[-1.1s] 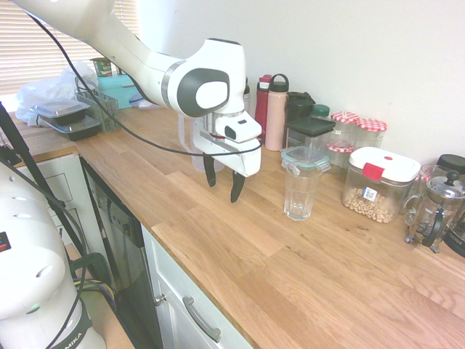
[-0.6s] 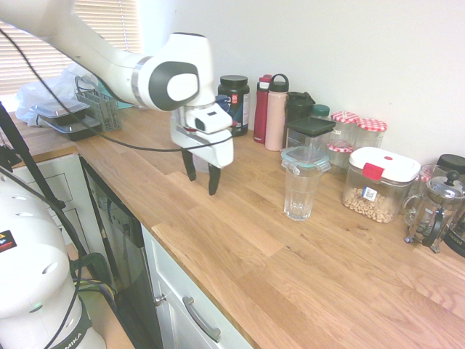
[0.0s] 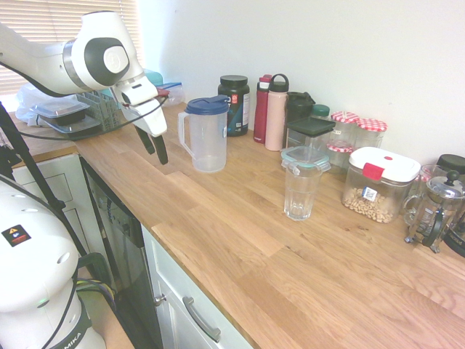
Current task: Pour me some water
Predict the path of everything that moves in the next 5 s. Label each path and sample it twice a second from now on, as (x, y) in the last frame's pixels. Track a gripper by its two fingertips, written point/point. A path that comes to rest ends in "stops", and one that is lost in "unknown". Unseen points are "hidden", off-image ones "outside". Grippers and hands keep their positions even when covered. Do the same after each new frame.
clear pitcher with blue lid: (207, 133) (207, 133) (208, 133) (211, 133) (214, 132) (208, 132) (221, 149) (255, 176) (303, 184) (326, 178) (327, 175)
gripper: (166, 155)/(154, 146) (189, 132)/(177, 125) (197, 129)/(185, 122) (198, 131)/(191, 127) (198, 130)/(196, 129) (190, 129)/(188, 128) (206, 139)/(203, 138) (235, 161)/(231, 161) (304, 180)/(299, 179) (334, 156)/(329, 156) (322, 134)/(317, 134)

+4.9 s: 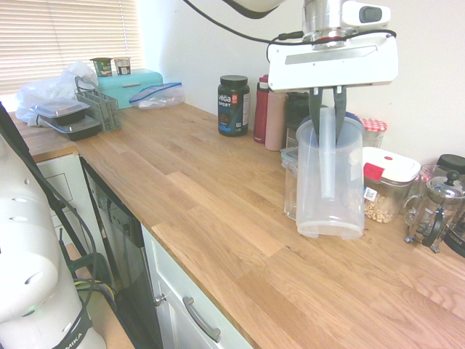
clear pitcher with blue lid: (330, 174) (321, 176) (318, 174) (326, 176) (335, 180) (341, 188) (308, 181) (240, 145) (200, 124) (194, 119) (201, 126)
gripper: (328, 138)/(323, 139) (314, 136)/(309, 137) (312, 133)/(307, 134) (320, 140)/(314, 141) (321, 161)/(316, 160) (332, 172)/(328, 170) (284, 183)/(281, 181) (224, 137)/(221, 136) (171, 121)/(169, 121) (184, 107)/(182, 107) (185, 122)/(183, 121)

